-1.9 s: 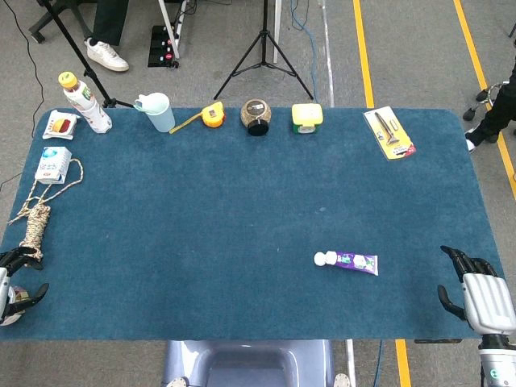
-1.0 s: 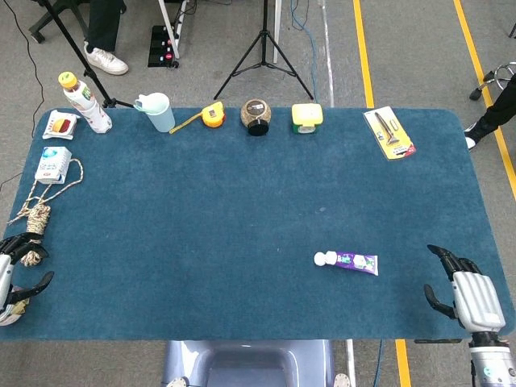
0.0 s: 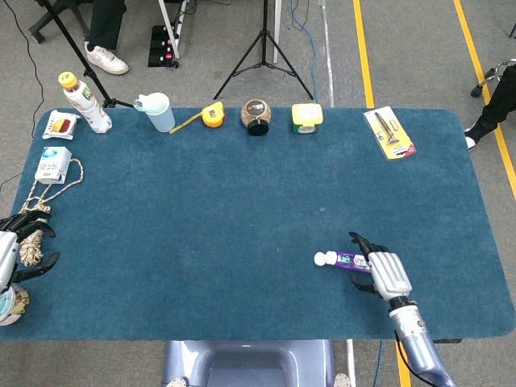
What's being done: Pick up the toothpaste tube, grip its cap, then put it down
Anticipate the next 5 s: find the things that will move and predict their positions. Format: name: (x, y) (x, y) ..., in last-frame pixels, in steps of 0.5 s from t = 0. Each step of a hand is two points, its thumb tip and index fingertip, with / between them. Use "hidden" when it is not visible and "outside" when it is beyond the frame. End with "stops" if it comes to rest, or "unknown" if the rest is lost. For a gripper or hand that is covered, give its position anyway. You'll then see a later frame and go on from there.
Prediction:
purple toothpaste tube with white cap: (348, 261) (348, 261) (345, 264) (346, 264) (346, 263) (344, 259) (333, 258) (312, 267) (297, 270) (292, 273) (281, 277)
left robot hand: (59, 252)/(55, 236) (48, 254)/(44, 239) (45, 255)/(41, 239) (44, 254)/(40, 239) (37, 255)/(33, 238) (39, 254)/(33, 237) (59, 253)/(56, 234) (104, 257)/(108, 225) (159, 270)/(169, 220) (190, 268)/(214, 220) (213, 266)/(237, 219)
right robot hand: (352, 274)/(349, 233) (341, 273)/(335, 240) (339, 273)/(332, 247) (339, 273)/(334, 248) (339, 269)/(336, 247) (335, 262)/(334, 243) (323, 261)/(322, 242) (303, 269)/(301, 250) (288, 273)/(286, 253) (282, 275)/(280, 254) (271, 279)/(269, 256)

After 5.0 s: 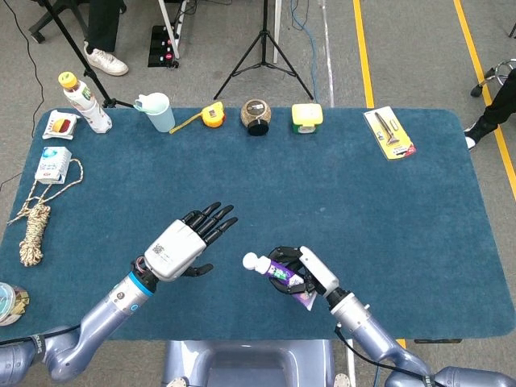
purple toothpaste tube with white cap: (281, 277) (272, 278) (268, 278) (271, 280) (272, 287) (271, 289) (271, 288) (269, 285) (271, 287) (271, 290) (274, 292)
left robot hand: (213, 266)/(237, 219) (226, 264)/(250, 216) (233, 267)/(261, 216) (237, 263)/(263, 212) (239, 260)/(264, 212) (238, 262)/(262, 212) (235, 265)/(259, 212) (232, 273)/(261, 217) (234, 274)/(264, 215) (239, 269)/(262, 210) (243, 270)/(264, 212)
right robot hand: (271, 279)/(269, 256) (261, 281)/(260, 257) (258, 281)/(256, 258) (261, 283)/(259, 261) (262, 290)/(259, 267) (260, 292)/(257, 269) (260, 291)/(257, 268) (258, 289)/(255, 266) (260, 290)/(257, 267) (261, 293)/(258, 270) (261, 295)/(258, 271)

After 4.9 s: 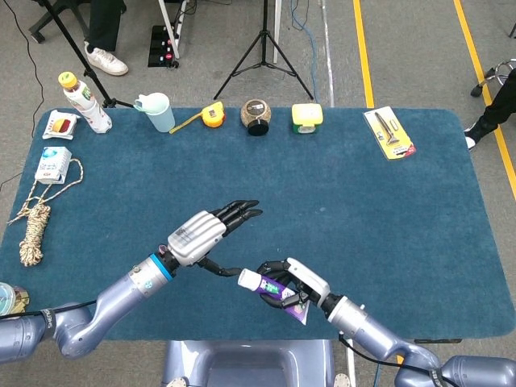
purple toothpaste tube with white cap: (274, 292) (273, 295) (279, 288) (275, 284) (275, 281) (277, 278) (278, 276) (279, 279) (282, 278) (292, 272) (312, 258)
left robot hand: (243, 271)/(263, 211) (246, 268)/(266, 213) (240, 255)/(255, 207) (248, 247)/(264, 216) (261, 247)/(281, 223) (275, 246)/(294, 223) (285, 243)/(303, 218) (293, 243)/(309, 217) (280, 235)/(295, 205) (247, 223)/(261, 186) (185, 227)/(196, 178)
right robot hand: (261, 294)/(258, 271) (261, 298)/(257, 274) (266, 289)/(263, 267) (262, 284)/(261, 263) (262, 280)/(261, 260) (263, 276)/(264, 256) (263, 274)/(267, 255) (263, 274)/(267, 255) (267, 272)/(270, 253) (277, 268)/(279, 248) (297, 254)/(300, 235)

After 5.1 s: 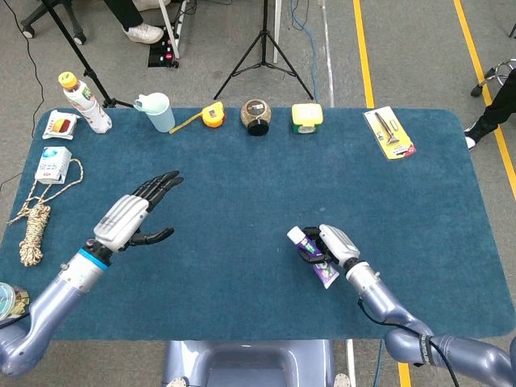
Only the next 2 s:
purple toothpaste tube with white cap: (314, 256) (307, 244) (305, 249) stops
left robot hand: (173, 230)/(183, 178) (132, 230)/(139, 180) (106, 234)/(98, 185) (66, 248)/(45, 212) (49, 265)/(24, 234)
right robot hand: (299, 251)/(302, 232) (308, 239)/(304, 210) (339, 221)/(334, 207) (399, 248)/(397, 234) (435, 269)/(434, 255)

